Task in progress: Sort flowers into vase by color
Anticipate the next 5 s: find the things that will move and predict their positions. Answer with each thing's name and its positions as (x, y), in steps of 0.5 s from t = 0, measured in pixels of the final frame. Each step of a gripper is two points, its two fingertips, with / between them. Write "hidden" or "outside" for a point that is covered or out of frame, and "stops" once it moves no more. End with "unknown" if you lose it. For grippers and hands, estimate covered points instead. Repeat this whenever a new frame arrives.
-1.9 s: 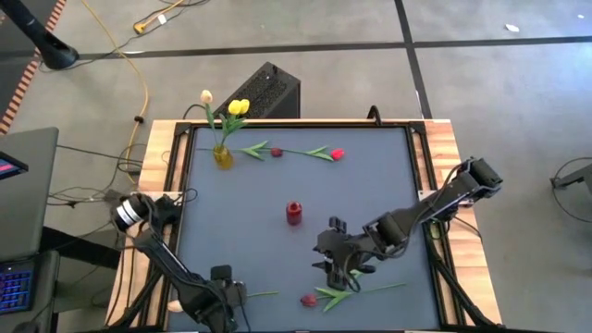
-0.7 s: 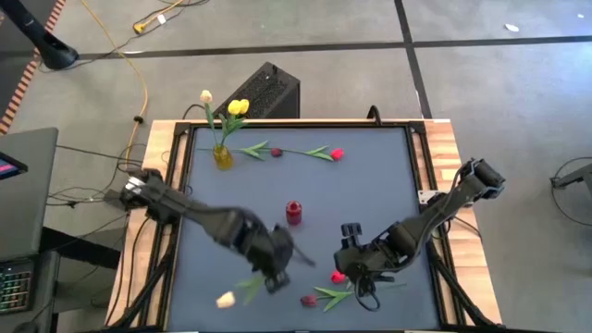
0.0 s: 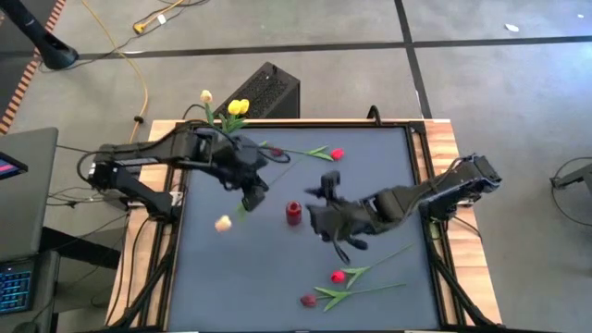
white tulip: (254, 197) (255, 199) (258, 195) (258, 195) (257, 195) (256, 194) (262, 191) (270, 187) (265, 160) (260, 134) (255, 113)
robot's left gripper: (267, 190)/(267, 190) (270, 188)/(270, 188) (273, 180)/(273, 180) (273, 179)/(273, 179) (271, 179)/(271, 179) (271, 180)/(271, 180) (271, 178)/(272, 181) (261, 134)/(266, 145) (243, 124)/(249, 133) (272, 131)/(276, 141) (279, 126)/(284, 135)
robot's right gripper: (307, 204)/(307, 189) (296, 167)/(295, 154) (295, 164)/(291, 153) (289, 163)/(285, 155) (283, 167)/(280, 162) (282, 168)/(281, 166) (285, 172)/(285, 171) (300, 173)/(299, 173) (314, 168)/(313, 168) (291, 140)/(291, 139) (285, 137)/(285, 137)

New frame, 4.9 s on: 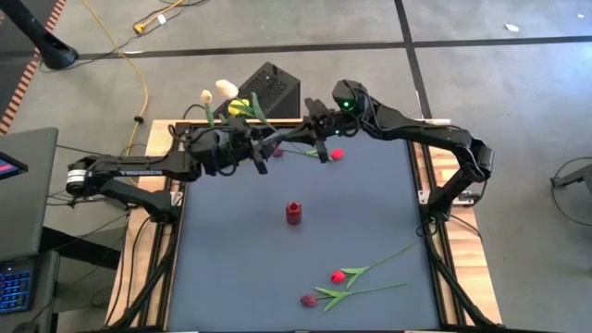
white tulip: (255, 113) (255, 113) (255, 112) (255, 112) (219, 114) (205, 114) (196, 113) (201, 112) (201, 112) (196, 114) (196, 116)
robot's left gripper: (280, 127)/(284, 135) (278, 125)/(282, 132) (280, 129)/(280, 129) (278, 129)/(278, 129) (234, 134)/(234, 135) (209, 133)/(209, 133) (204, 128)/(204, 128) (210, 129)/(210, 129) (210, 129)/(210, 129) (205, 129)/(205, 129) (203, 128)/(203, 128)
robot's right gripper: (285, 138)/(285, 138) (285, 137)/(285, 136) (285, 137)/(285, 137) (286, 141)/(285, 136) (294, 147)/(292, 136) (293, 149)/(292, 137) (293, 149)/(292, 137) (295, 155)/(293, 143) stops

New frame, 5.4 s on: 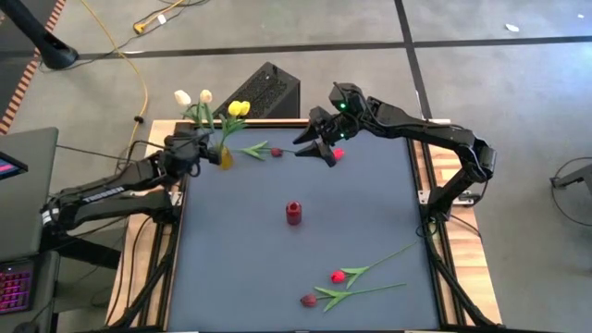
white tulip: (199, 123) (199, 135) (204, 144) (210, 148) (209, 150) stops
robot's left gripper: (208, 136)/(208, 136) (210, 144)/(210, 144) (214, 148)/(216, 148) (207, 148)/(218, 154) (210, 161)/(220, 168) (213, 183)/(222, 188) (206, 198)/(215, 201) (213, 200)/(218, 204) (230, 214)/(230, 219) (233, 227)/(234, 235) (235, 230)/(237, 239)
robot's right gripper: (295, 155)/(294, 144) (295, 155)/(294, 144) (295, 155)/(294, 144) (295, 155)/(294, 144) (295, 155)/(294, 144) (296, 156)/(294, 144) (300, 152)/(299, 141) (302, 153)/(301, 141) (311, 152)/(312, 143) (316, 154)/(319, 144) (315, 158)/(316, 148)

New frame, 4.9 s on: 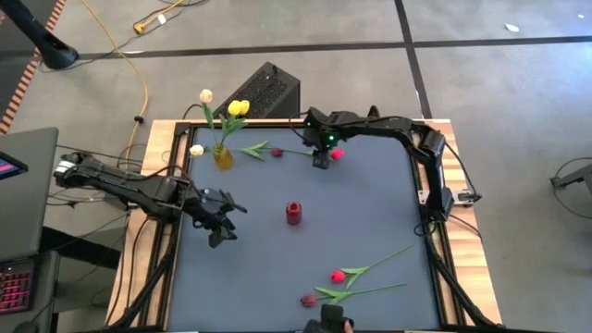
red tulip: (308, 153) (308, 154) (320, 148) (339, 139) hidden (331, 152) (328, 154) (325, 155) (321, 157) stops
robot's left gripper: (234, 230)/(236, 238) (237, 228)/(239, 237) (236, 231)/(238, 239) (237, 231)/(238, 240) (242, 227)/(243, 237) (243, 221)/(245, 231) stops
robot's right gripper: (316, 157)/(317, 148) (319, 163)/(320, 155) (327, 161)/(327, 161) (360, 135)/(360, 135) (357, 133)/(357, 132) (344, 130)/(344, 130) (335, 143)/(334, 143) (329, 146)/(328, 146) (327, 147)/(326, 147) (324, 145)/(324, 145) (325, 142)/(325, 142)

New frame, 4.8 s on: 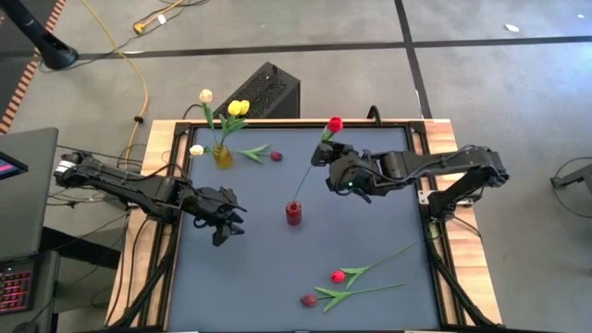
red tulip: (319, 154) (318, 158) (315, 164) (310, 172) (305, 177) (301, 183) stops
robot's left gripper: (243, 223)/(244, 232) (243, 223)/(244, 232) (243, 223)/(244, 232) (243, 223)/(244, 232) (243, 223)/(244, 232) (243, 223)/(244, 232) (244, 220)/(245, 230) (246, 215)/(246, 225) (246, 214)/(246, 225) (251, 206)/(252, 217) (249, 218)/(253, 227)
robot's right gripper: (325, 142)/(325, 142) (324, 147)/(323, 147) (320, 155)/(318, 154) (316, 161)/(313, 160) (316, 167)/(307, 163) (312, 186)/(305, 175) (330, 171)/(326, 153) (361, 195)/(355, 184) (380, 251)/(376, 240) (388, 272)/(382, 259) (400, 282)/(391, 269)

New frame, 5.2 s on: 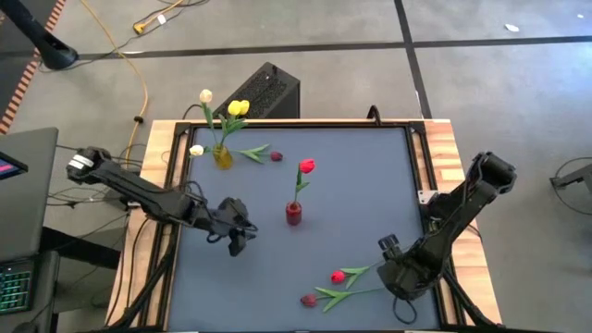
red tulip: (365, 268) (365, 268) (365, 268) (365, 269) (350, 265) (334, 237) (320, 208) (302, 207) (287, 207) (284, 202) (282, 200)
robot's left gripper: (252, 226)/(256, 236) (259, 242)/(260, 252) (260, 241)/(261, 252) (259, 242)/(260, 253) (259, 243)/(260, 253) (260, 243)/(260, 254) (258, 237)/(257, 247) (249, 213)/(250, 224) (251, 220)/(253, 230) stops
robot's right gripper: (394, 277)/(388, 264) (381, 267)/(376, 253) (380, 266)/(376, 253) (380, 264)/(379, 262) (365, 263)/(365, 263) (340, 243)/(340, 243) (313, 209)/(313, 209) (287, 206)/(287, 206) (282, 204)/(282, 204) (282, 203)/(282, 203) (281, 198)/(281, 198)

